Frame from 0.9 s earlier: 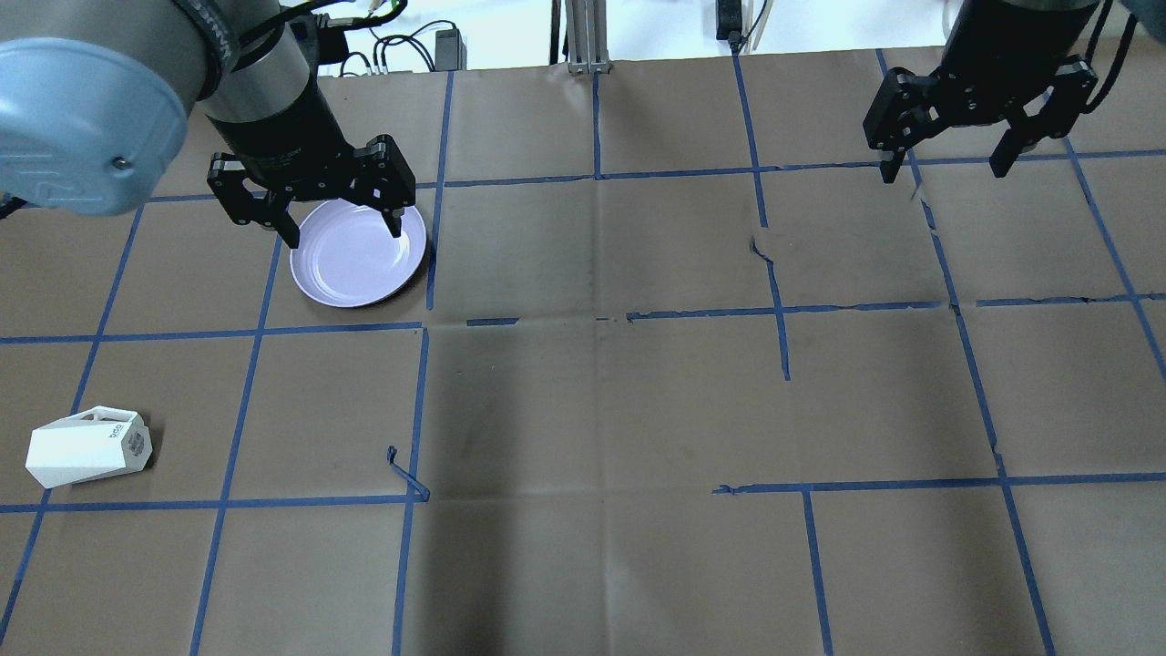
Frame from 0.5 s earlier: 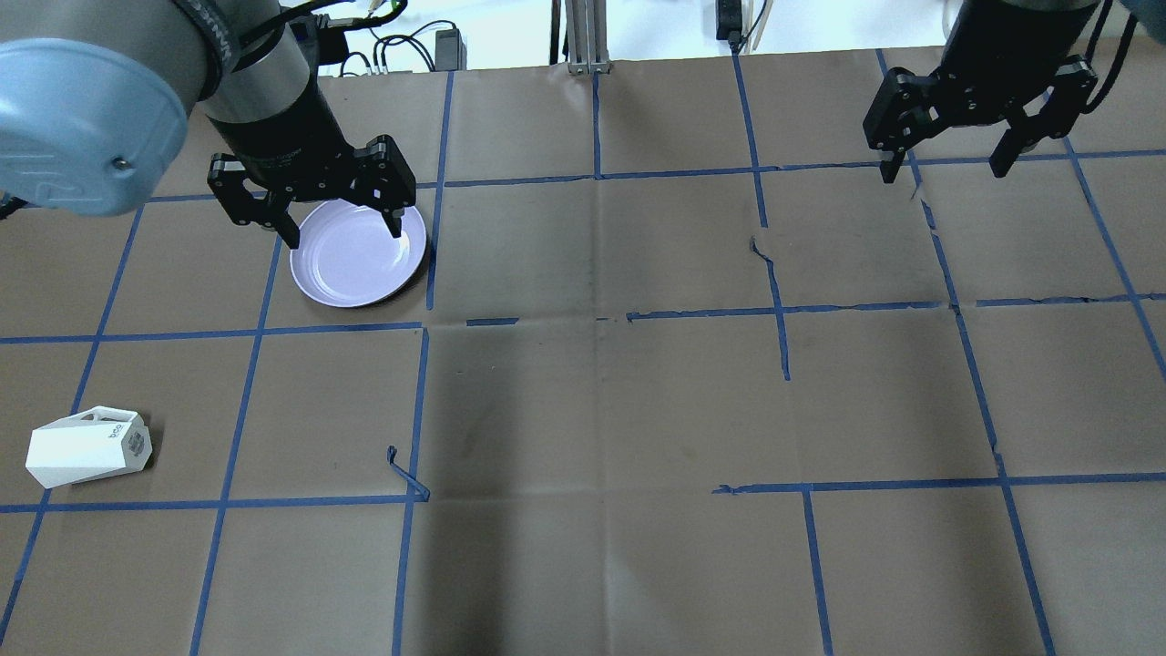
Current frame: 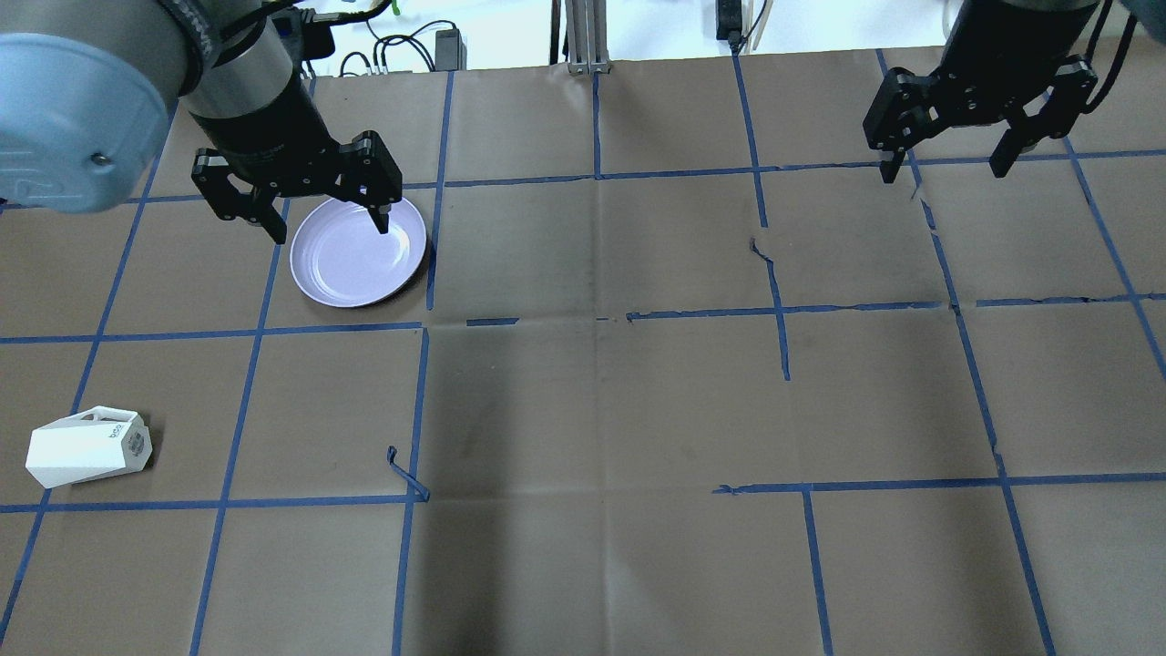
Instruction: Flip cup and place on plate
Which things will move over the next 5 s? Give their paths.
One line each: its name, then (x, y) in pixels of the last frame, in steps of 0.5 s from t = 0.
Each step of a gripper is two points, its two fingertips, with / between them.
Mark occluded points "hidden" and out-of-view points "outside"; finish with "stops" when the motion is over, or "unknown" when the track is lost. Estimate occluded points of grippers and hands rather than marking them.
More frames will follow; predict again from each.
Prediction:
white faceted cup: (87, 446) (87, 446) (87, 446) (87, 446) (87, 446) (87, 446) (87, 446) (87, 446) (87, 446) (85, 443) (69, 428)
robot's left gripper: (281, 234)/(374, 224) (133, 220)/(228, 212) outside outside outside outside (23, 443)/outside (51, 448)/(14, 423) (60, 444)/(28, 424) (56, 432)/(51, 429) (20, 407)/(19, 406)

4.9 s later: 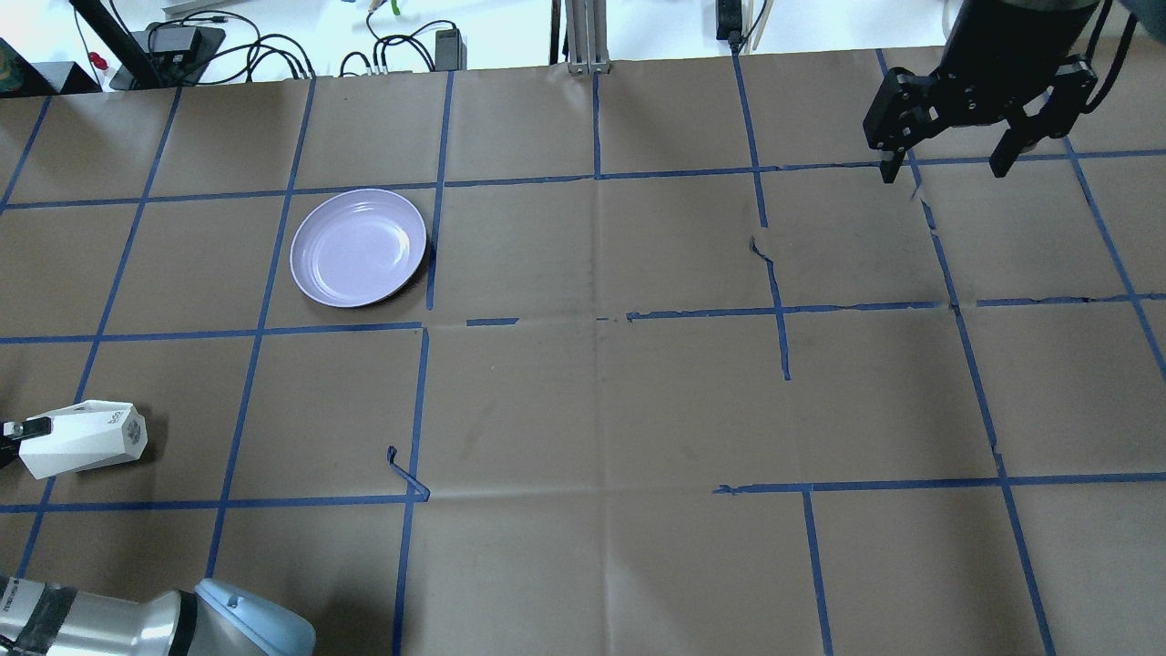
white faceted cup: (82, 439) (8, 377) (0, 334) (81, 251) (171, 172) (255, 157) (316, 187) (347, 220) stops
robot's left gripper: (34, 414)/(32, 413) outside outside (20, 198)/(21, 196) (187, 139)/(189, 138) (293, 136)/(296, 136) (343, 167)/(345, 168) (368, 203)/(370, 204) (356, 203)/(375, 209) (292, 178)/(359, 195) (267, 207)/(353, 213)

